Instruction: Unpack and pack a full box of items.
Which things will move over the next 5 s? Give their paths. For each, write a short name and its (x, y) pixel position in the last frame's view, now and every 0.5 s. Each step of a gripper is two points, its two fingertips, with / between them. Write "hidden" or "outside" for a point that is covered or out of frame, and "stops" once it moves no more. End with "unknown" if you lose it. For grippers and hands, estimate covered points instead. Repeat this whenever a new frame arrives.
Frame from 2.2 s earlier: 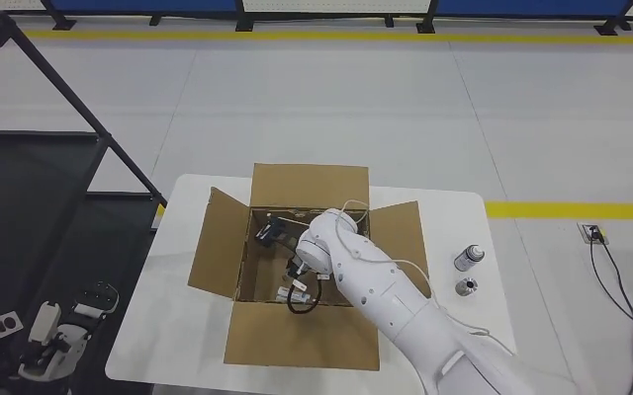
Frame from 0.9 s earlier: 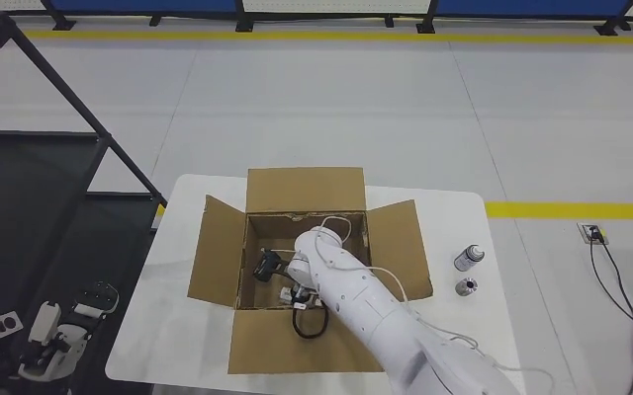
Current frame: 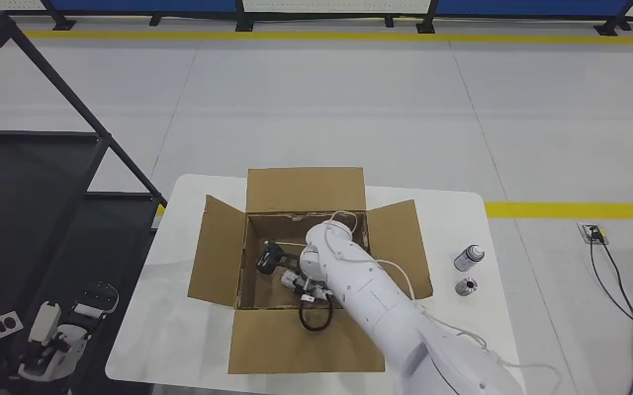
white plastic bottle: (299, 284) (290, 264) (293, 254) (350, 269) (484, 302) (492, 305) (492, 305) (485, 301) (499, 281) (496, 286) (483, 290)
robot's right gripper: (297, 290)/(302, 280) (286, 268)/(290, 258) (281, 256)/(286, 246) (333, 259)/(343, 249) (474, 300)/(483, 295) (483, 302)/(491, 299) (483, 302)/(491, 299) (481, 302)/(489, 298) (490, 271)/(500, 271) (489, 285)/(498, 286) (477, 290)/(496, 291)

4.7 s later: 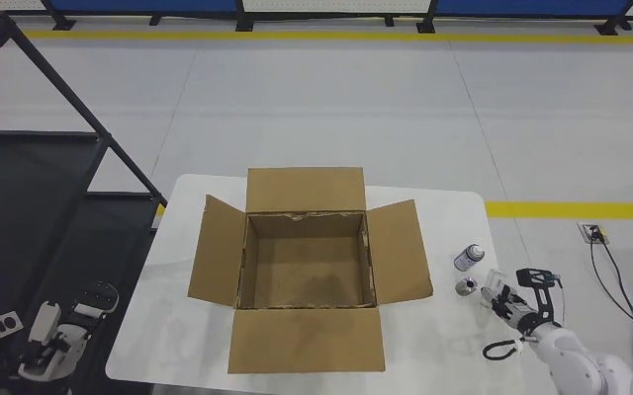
robot's right gripper: (486, 289)/(495, 290) (473, 288)/(497, 290) (485, 282)/(509, 284) (474, 301)/(505, 288) (455, 307)/(464, 295) (438, 289)/(435, 290) (417, 287)/(418, 289) (409, 300)/(409, 301) (420, 287)/(420, 290) (422, 284)/(422, 284) (436, 281)/(435, 283)

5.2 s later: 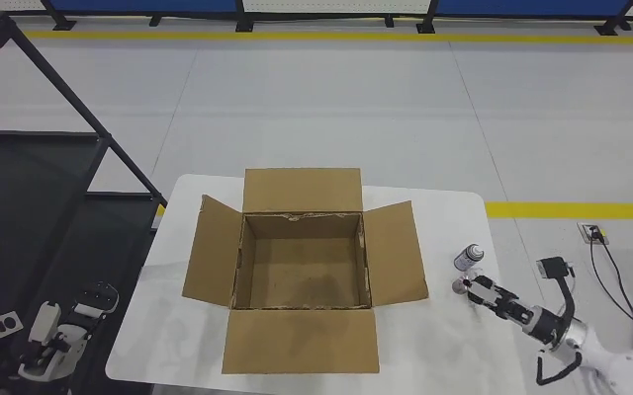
white plastic bottle: (479, 289) (479, 289) (479, 289) (479, 289) (479, 289) (477, 286) (461, 273) (445, 259) (404, 253) (357, 249) (315, 252)
robot's right gripper: (471, 286)/(473, 284) (459, 290)/(502, 290) (454, 288)/(498, 288) (460, 302)/(514, 293) (466, 295)/(499, 290) (466, 293)/(490, 290) (493, 278)/(505, 278) (448, 262)/(460, 258) (425, 258)/(437, 253) (385, 254)/(396, 247) (302, 255)/(311, 245)

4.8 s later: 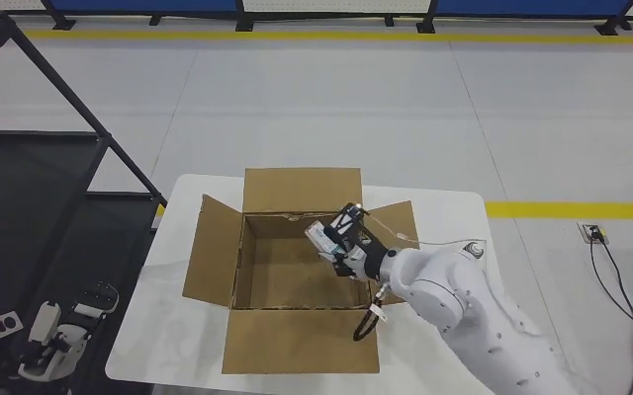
white plastic bottle: (328, 247) (294, 260) (292, 269) stops
small metal cylinder: hidden (461, 283) (461, 283) (461, 283) (461, 283) (461, 283) (461, 283) (462, 283) (463, 259) (437, 236) (324, 241)
robot's right gripper: (322, 252)/(332, 243) (294, 267)/(302, 258) (282, 281)/(301, 259) (259, 283)/(291, 239) (312, 251)/(369, 210) (451, 277)/(517, 270) (440, 288)/(492, 283) (438, 283)/(481, 280) (463, 275)/(473, 274) (432, 229)/(444, 224) (301, 246)/(309, 236)

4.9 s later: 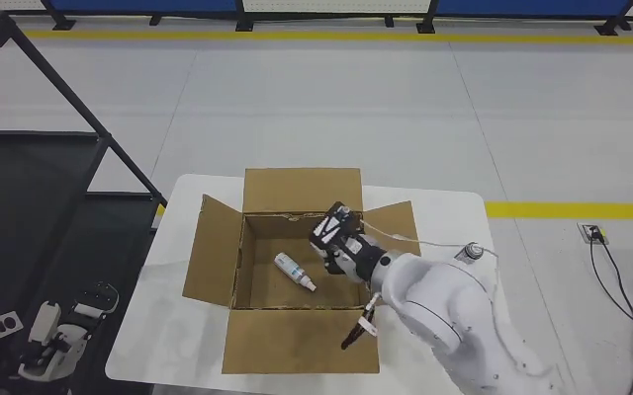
small metal cylinder: (325, 240) (320, 245) (314, 251) (310, 255) stops
spray can: (468, 256) (468, 256) (468, 256) (468, 256) (468, 256) (468, 256) (437, 241) (405, 226) (374, 211) (339, 239) (319, 257)
robot's right gripper: (315, 241)/(324, 232) (300, 252)/(307, 245) (300, 258)/(316, 244) (293, 254)/(312, 238) (359, 224)/(414, 206) (452, 245)/(514, 249) (445, 248)/(494, 253) (462, 227)/(477, 228) (360, 208)/(376, 199) (313, 263)/(323, 251) (312, 263)/(322, 252)

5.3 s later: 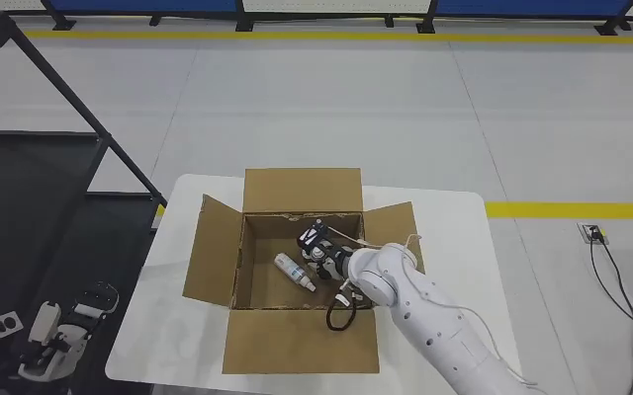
robot's left gripper: (107, 284)/(48, 307) (107, 284)/(48, 307) (107, 284)/(48, 307) (142, 289)/(124, 292) (193, 273)/(200, 281) (232, 277)/(252, 290) (250, 279)/(272, 287) (257, 282)/(280, 289) (257, 282)/(280, 289) (231, 273)/(242, 283) (189, 280)/(197, 282)
robot's right gripper: (311, 262)/(320, 252) (304, 275)/(332, 244) (305, 264)/(349, 222) (314, 249)/(360, 213) (404, 231)/(435, 224) (369, 269)/(389, 244) (324, 258)/(340, 238) (310, 273)/(332, 245) (308, 272)/(330, 243) (360, 265)/(383, 242) (355, 290)/(375, 267)

